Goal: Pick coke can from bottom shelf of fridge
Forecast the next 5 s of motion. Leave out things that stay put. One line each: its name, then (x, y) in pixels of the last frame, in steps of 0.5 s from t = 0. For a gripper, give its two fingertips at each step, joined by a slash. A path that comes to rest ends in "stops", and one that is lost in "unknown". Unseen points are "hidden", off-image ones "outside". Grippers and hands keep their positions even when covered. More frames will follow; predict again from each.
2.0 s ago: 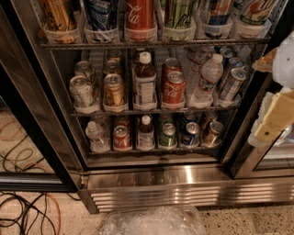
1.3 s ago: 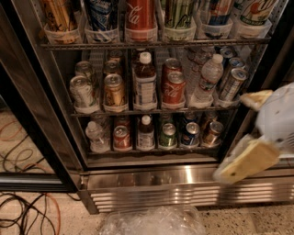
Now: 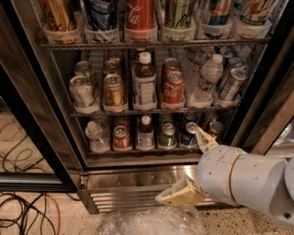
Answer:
robot gripper: (156, 199)/(195, 128) (154, 190)/(194, 123) (152, 182)/(193, 119) (149, 171)/(194, 115) (145, 167)/(191, 117) (142, 169)/(187, 119) (138, 173)/(183, 127) (133, 180)/(177, 138) (130, 188)/(175, 149) (120, 195)/(163, 156) (116, 198)/(158, 159)

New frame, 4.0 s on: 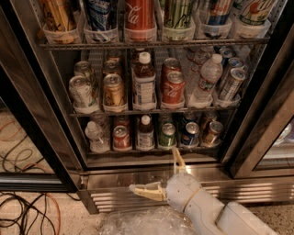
robot gripper: (130, 188)/(175, 149) (120, 195)/(163, 156) (116, 198)/(158, 159) (115, 197)/(156, 159) (113, 195)/(154, 158) (112, 185)/(154, 154) (111, 181)/(152, 151) (110, 178)/(150, 149) (109, 174)/(148, 147) (114, 163)/(139, 147) (118, 158)/(134, 148)

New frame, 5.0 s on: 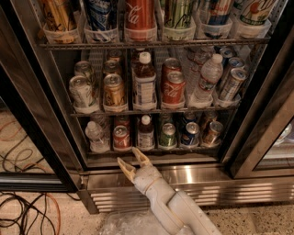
robot gripper: (118, 158)/(134, 148) (115, 159)/(135, 145) (113, 157)/(134, 143) (110, 155)/(132, 140) (108, 152)/(130, 137) (107, 150)/(129, 135) (109, 147)/(131, 135) (112, 144)/(134, 136) (113, 144)/(134, 135) (113, 143)/(133, 134) (112, 140)/(132, 131)

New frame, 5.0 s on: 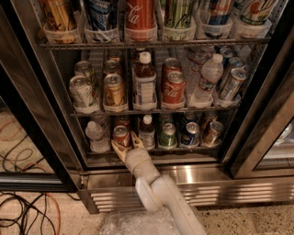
red coke can: (122, 137) (121, 137) (122, 137) (122, 136) (123, 137) (123, 136) (123, 136) (122, 136) (122, 136) (122, 132) (122, 129)
robot gripper: (112, 140)/(132, 131) (109, 139)/(130, 130) (109, 138)/(130, 129) (110, 137)/(130, 130) (111, 137)/(130, 130) (111, 137)/(130, 130) (110, 137)/(131, 129) (110, 137)/(132, 129) (110, 138)/(132, 129) (111, 135)/(131, 125) (111, 133)/(130, 121)

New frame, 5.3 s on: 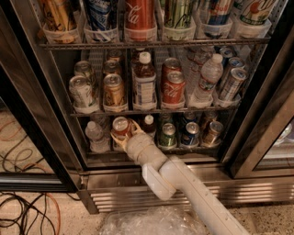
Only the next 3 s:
red coke can: (122, 128) (118, 137) (115, 146) (111, 156) (107, 164) (106, 171) (106, 177)
robot gripper: (111, 133)/(130, 120) (108, 144)/(126, 127) (105, 155)/(122, 134) (100, 165)/(118, 145) (94, 175)/(112, 153) (92, 184)/(112, 160) (91, 192)/(113, 165)

